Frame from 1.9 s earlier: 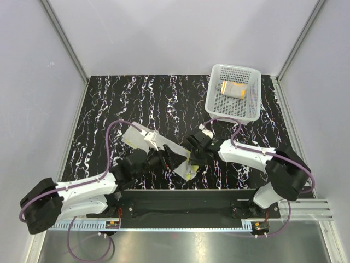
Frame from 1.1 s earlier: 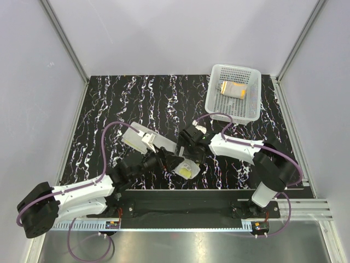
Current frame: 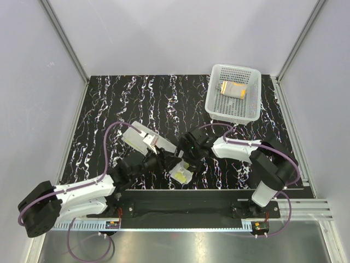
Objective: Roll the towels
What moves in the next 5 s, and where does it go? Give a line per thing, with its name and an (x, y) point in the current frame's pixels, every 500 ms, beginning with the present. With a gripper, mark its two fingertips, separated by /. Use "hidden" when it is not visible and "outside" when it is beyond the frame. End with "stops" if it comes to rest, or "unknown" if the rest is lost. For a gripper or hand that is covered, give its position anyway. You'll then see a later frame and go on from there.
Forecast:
grey and yellow towel: (159, 151) (158, 151) (156, 149) (155, 148) (155, 147) (156, 147) (161, 150) (167, 153) (168, 155) (166, 154) (163, 153)
robot's left gripper: (175, 156)/(182, 160) (177, 158)/(184, 162) (169, 157)/(179, 163) (178, 177)/(192, 189) (179, 172)/(193, 181) (183, 170)/(183, 171) (186, 175)/(186, 175) (196, 177)/(196, 177) (191, 172)/(191, 172) (187, 171)/(187, 171) (184, 168)/(184, 168)
robot's right gripper: (171, 161)/(186, 170) (172, 164)/(186, 173) (169, 157)/(183, 167) (170, 155)/(184, 164) (170, 156)/(184, 165) (173, 158)/(187, 167) (189, 146)/(205, 154) (208, 139)/(225, 148) (201, 152)/(213, 159) (191, 162)/(200, 166) (191, 167)/(200, 170)

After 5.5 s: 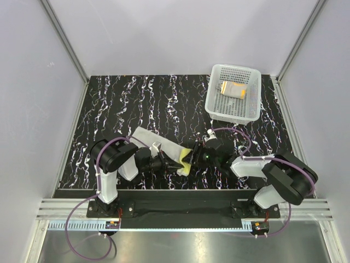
grey and yellow towel: (162, 152) (167, 153) (176, 156) (177, 156) (177, 156) (177, 156) (179, 157) (177, 156) stops
robot's left gripper: (184, 167)/(184, 166) (182, 167)/(183, 163) (192, 160)/(200, 163) (188, 174)/(203, 184) (197, 174)/(210, 184) (200, 175)/(200, 176) (198, 174)/(199, 174) (192, 170)/(192, 171) (192, 169)/(192, 169) (192, 170)/(193, 169) (189, 170)/(194, 168)
robot's right gripper: (183, 160)/(191, 163) (192, 163)/(192, 163) (203, 168)/(204, 168) (204, 170)/(204, 170) (203, 170)/(203, 170) (202, 170)/(205, 171) (205, 154)/(223, 161) (206, 155)/(220, 164) (195, 159)/(207, 167) (192, 160)/(201, 166) (195, 163)/(197, 165)

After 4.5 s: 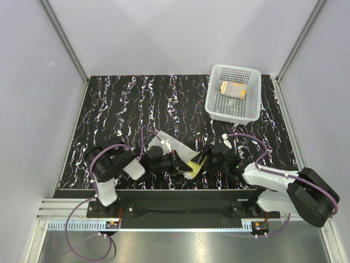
robot's left gripper: (192, 170)/(193, 169) (190, 171)/(194, 168) (181, 165)/(192, 171) (187, 170)/(200, 182) (190, 175)/(192, 176) (189, 173)/(189, 174) (187, 170)/(188, 170) (189, 167)/(189, 167) (192, 167)/(192, 167) (179, 156)/(188, 157) (183, 166)/(196, 175)
robot's right gripper: (192, 160)/(201, 166) (195, 163)/(196, 165) (195, 165)/(197, 166) (194, 167)/(196, 168) (194, 168)/(196, 169) (192, 155)/(208, 164) (201, 152)/(214, 161) (193, 157)/(204, 165) (192, 159)/(196, 162) (193, 161)/(195, 163) (194, 164)/(196, 165)

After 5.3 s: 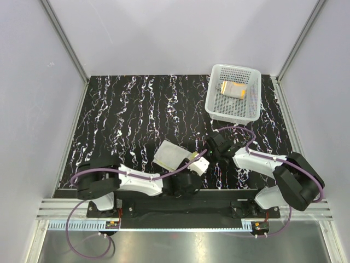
robot's left gripper: (187, 168)/(197, 177) (191, 172)/(192, 173) (189, 171)/(190, 171) (189, 167)/(190, 167) (190, 169)/(191, 168) (187, 170)/(191, 168) (173, 163)/(186, 167) (175, 167)/(188, 177) (181, 170)/(191, 181) (186, 175)/(186, 176) (185, 174)/(185, 174)
robot's right gripper: (194, 165)/(196, 166) (193, 160)/(208, 168) (202, 155)/(216, 164) (193, 159)/(205, 166) (189, 159)/(199, 165) (189, 162)/(192, 163) (188, 161)/(190, 163) (184, 164)/(187, 165) (184, 165)/(187, 166) (186, 167)/(190, 168) (186, 153)/(203, 159)

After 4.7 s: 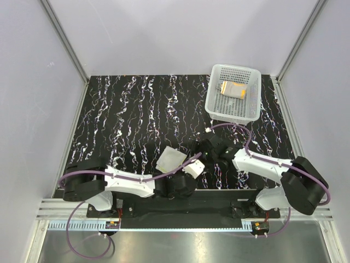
grey and yellow towel: (176, 163) (180, 164) (176, 162) (174, 163) (171, 164) (168, 166) (168, 170) (169, 173) stops
robot's left gripper: (186, 176)/(186, 176) (183, 171)/(183, 171) (177, 168)/(177, 168) (173, 164)/(173, 164) (172, 162)/(172, 162) (164, 170)/(166, 169) (175, 184)/(178, 181) (158, 181)/(170, 176) (153, 181)/(164, 178) stops
robot's right gripper: (183, 164)/(197, 169) (196, 147)/(212, 154) (189, 156)/(202, 163) (181, 156)/(192, 162) (175, 156)/(185, 163) (170, 158)/(179, 163) (168, 156)/(176, 160) (169, 157)/(178, 161) (164, 159)/(175, 162) (172, 162)/(185, 163) (161, 175)/(171, 174)

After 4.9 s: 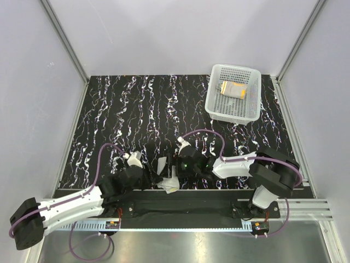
grey and yellow towel: (168, 175) (164, 173) (200, 117) (231, 95) (235, 107) (234, 109) (233, 112) stops
robot's left gripper: (155, 181)/(162, 179) (151, 180)/(164, 176) (143, 171)/(159, 169) (143, 173)/(159, 172) (143, 174)/(159, 173) (143, 174)/(159, 173) (142, 173)/(158, 172) (141, 171)/(157, 171) (138, 164)/(155, 163) (126, 152)/(145, 149) (113, 136)/(134, 133)
robot's right gripper: (161, 175)/(173, 174) (163, 173)/(164, 173) (204, 103)/(205, 104) (233, 92)/(234, 94) (234, 105)/(234, 107) (231, 100)/(233, 115) (229, 101)/(233, 117) (229, 91)/(235, 108) (230, 106)/(242, 120) (231, 112)/(245, 125) (231, 126)/(245, 135)

